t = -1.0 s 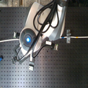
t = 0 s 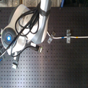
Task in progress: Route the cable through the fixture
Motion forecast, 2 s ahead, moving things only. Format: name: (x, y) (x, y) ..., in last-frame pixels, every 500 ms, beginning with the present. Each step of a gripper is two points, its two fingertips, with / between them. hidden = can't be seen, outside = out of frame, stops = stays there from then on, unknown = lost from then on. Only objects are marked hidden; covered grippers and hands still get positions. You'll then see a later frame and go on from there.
white cable with colored bands: (44, 34) (44, 34) (44, 33) (44, 33) (44, 32)
robot's right gripper: (26, 42)/(26, 42) (25, 43)/(26, 42) (25, 40)/(26, 40) (25, 41)/(26, 41) (25, 36)/(26, 36)

